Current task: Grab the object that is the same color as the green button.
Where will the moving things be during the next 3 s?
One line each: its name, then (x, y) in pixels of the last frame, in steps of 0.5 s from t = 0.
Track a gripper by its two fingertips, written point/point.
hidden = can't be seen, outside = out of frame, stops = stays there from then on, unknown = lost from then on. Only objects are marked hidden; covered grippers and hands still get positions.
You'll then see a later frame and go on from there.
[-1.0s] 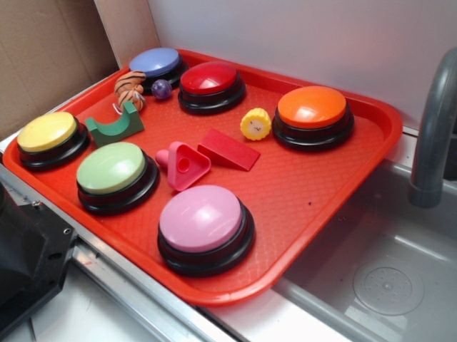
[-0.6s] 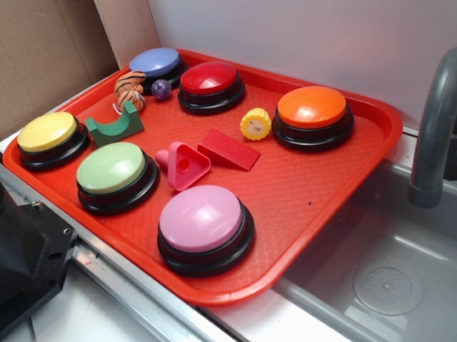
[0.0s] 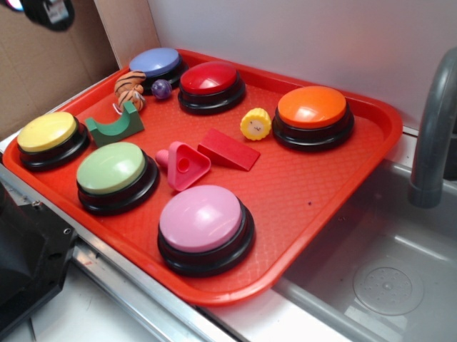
green arch block: (115, 125) (115, 125) (115, 125) (115, 125) (115, 125) (106, 112) (101, 85)
robot's right gripper: (27, 10)/(61, 24) (54, 61)/(81, 77) (89, 102)/(113, 119) (103, 123)/(126, 140) (111, 126)/(131, 142) (111, 130)/(129, 140) (104, 89)/(128, 96)

